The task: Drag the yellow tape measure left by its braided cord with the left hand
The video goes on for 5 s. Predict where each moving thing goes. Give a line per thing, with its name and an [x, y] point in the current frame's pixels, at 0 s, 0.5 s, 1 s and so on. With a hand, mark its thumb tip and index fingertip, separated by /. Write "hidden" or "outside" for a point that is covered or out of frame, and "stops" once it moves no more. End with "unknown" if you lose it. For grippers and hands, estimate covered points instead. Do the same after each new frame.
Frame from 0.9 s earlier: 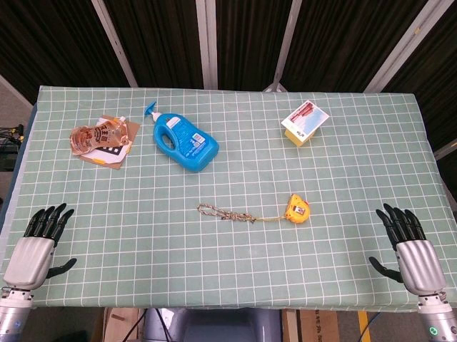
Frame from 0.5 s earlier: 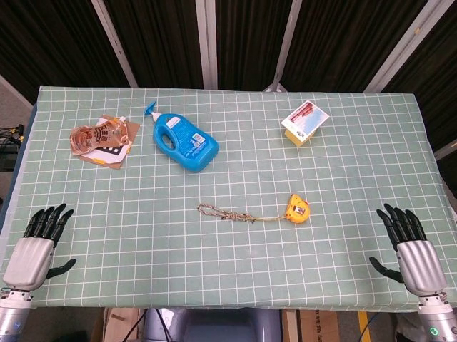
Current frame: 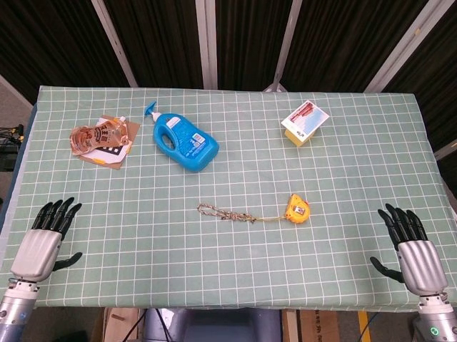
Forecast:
yellow tape measure with braided cord: [296, 209] [296, 209] [296, 209] [296, 209] [296, 209] [296, 209] [294, 209] [280, 209] [247, 207] [202, 204] [165, 202]
left hand: [81, 254]/[81, 204] [125, 229]/[138, 190] [175, 220]/[183, 199] [196, 217]/[202, 206] [204, 218]/[208, 210] [205, 217]/[207, 212] [204, 212]/[205, 209] [190, 199]/[192, 195] [158, 185]/[160, 181] [105, 183]/[106, 179] [64, 195]/[64, 173]

